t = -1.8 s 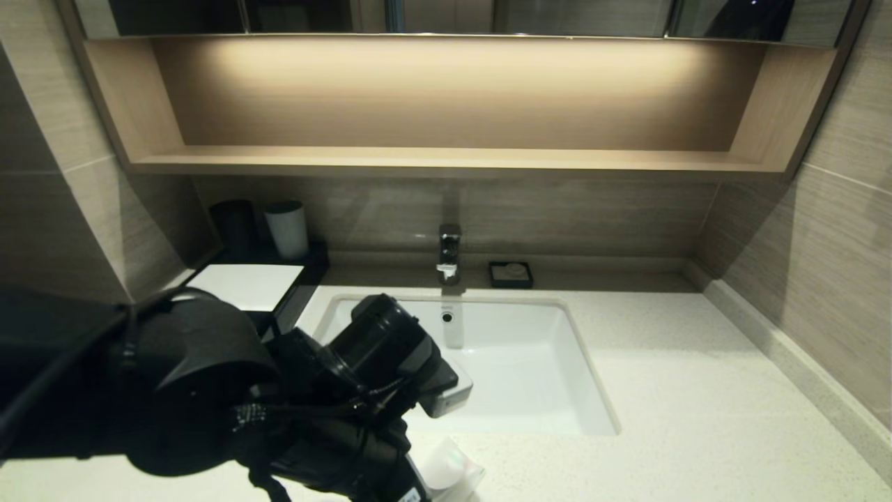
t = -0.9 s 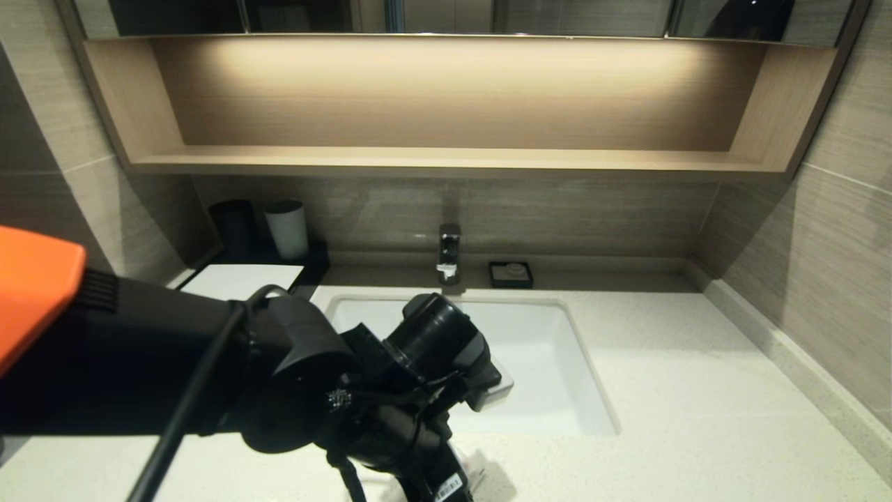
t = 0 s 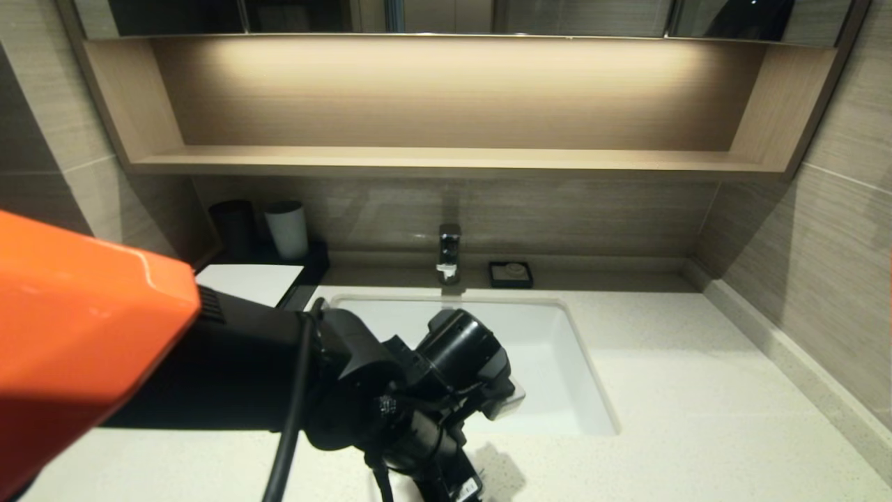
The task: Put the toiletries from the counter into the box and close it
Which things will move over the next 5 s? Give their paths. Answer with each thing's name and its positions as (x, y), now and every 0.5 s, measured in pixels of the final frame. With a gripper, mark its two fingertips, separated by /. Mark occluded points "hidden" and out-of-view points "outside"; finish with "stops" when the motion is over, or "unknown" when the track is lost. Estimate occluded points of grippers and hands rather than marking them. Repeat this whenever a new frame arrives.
robot's left gripper: (434, 426)/outside (434, 429)/outside (435, 433)/outside (437, 433)/outside (437, 434)/outside (437, 435)/outside (441, 434)/outside (441, 437)/outside (440, 437)/outside (443, 447)/outside (456, 473)/(458, 476)

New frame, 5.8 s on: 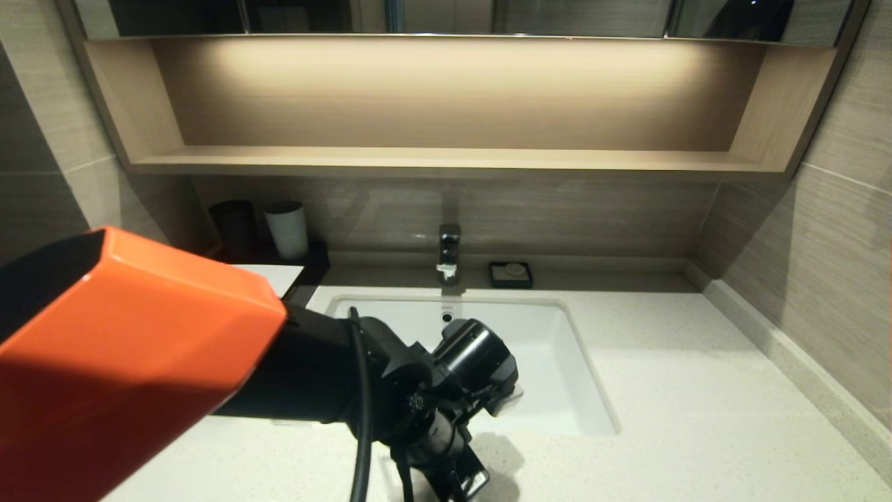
white toiletry packet: hidden hidden hidden hidden (255, 315) (220, 313) (203, 325) (210, 334) (216, 343) stops
robot's left gripper: (455, 461)/(456, 463) (446, 410)/(447, 412) (397, 346)/(399, 347) (326, 310)/(327, 311) (267, 297)/(269, 297) (232, 300)/(233, 300) (214, 317)/(216, 318) (220, 328)/(222, 328) (230, 334)/(231, 334) (233, 336)/(234, 336) (229, 338)/(237, 340)

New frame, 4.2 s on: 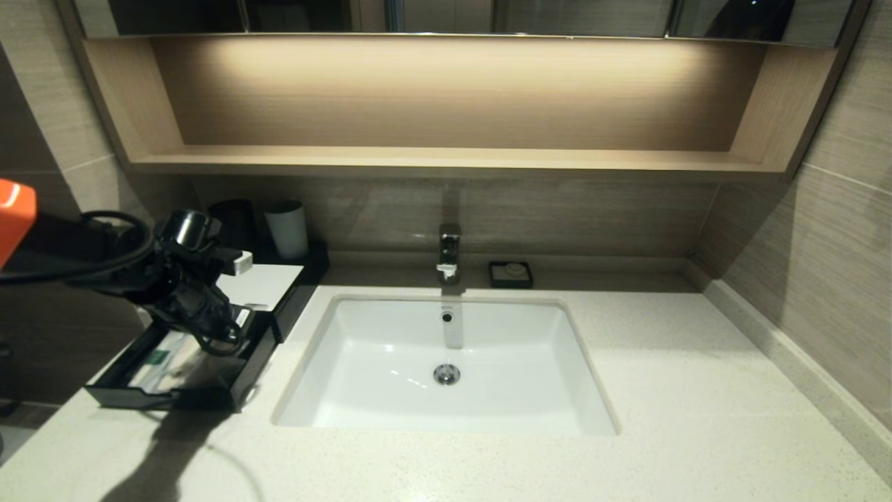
robot's left gripper: (231, 335)/(232, 336) (233, 336)/(234, 336) (222, 334)/(246, 341) (205, 319)/(253, 331) (166, 308)/(230, 322) (145, 301)/(219, 309) (160, 339)/(186, 339) (207, 326)/(209, 326) (223, 336)/(224, 337) (210, 341)/(212, 341) (203, 348)/(205, 348)

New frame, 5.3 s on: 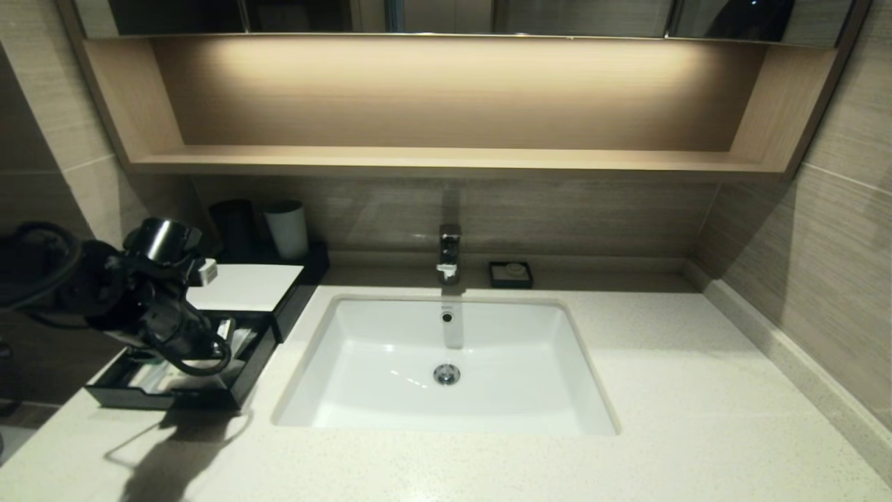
robot's left gripper: (207, 354)/(209, 354) (212, 361)/(214, 361) (220, 362)/(222, 362) (226, 348)/(228, 348) (225, 331)/(227, 331) (186, 330)/(188, 330) (158, 358)/(160, 357) (139, 381)/(142, 381) (128, 394)/(130, 394) (133, 411)/(136, 411) (143, 420)/(145, 420)

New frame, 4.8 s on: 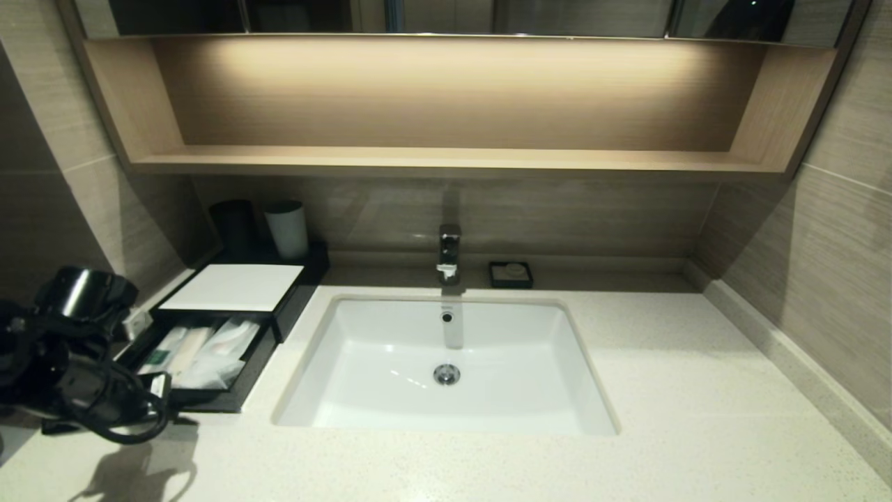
white toiletry packet: (226, 346) (226, 346) (226, 346) (226, 345) (228, 342) (231, 336) (235, 330) (240, 323) (243, 319) (244, 316) (247, 311)
black box drawer: (187, 363) (187, 363) (187, 363) (188, 361) (192, 357) (199, 349) (207, 340) (212, 331) (218, 326) (219, 323) (224, 318)
robot's left gripper: (140, 418)/(142, 418) (149, 417)/(152, 416) (156, 408)/(158, 408) (161, 403)/(163, 403) (164, 397)/(166, 397) (173, 383)/(175, 383) (186, 374)/(188, 374) (191, 363)/(193, 362) (196, 355)/(197, 355) (198, 351)/(199, 351) (203, 346)/(204, 346)

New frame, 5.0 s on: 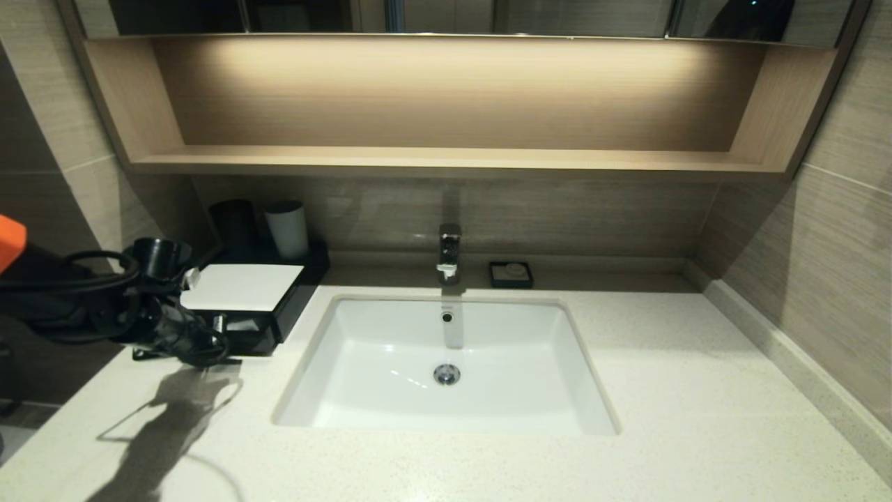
robot's left gripper: (203, 346)/(204, 346) (212, 341)/(214, 341) (215, 334)/(217, 334) (217, 326)/(219, 326) (214, 326)/(216, 326) (198, 318)/(200, 317) (175, 295)/(177, 295) (168, 257)/(170, 256) (142, 295)/(144, 295) (65, 364)/(69, 363) outside

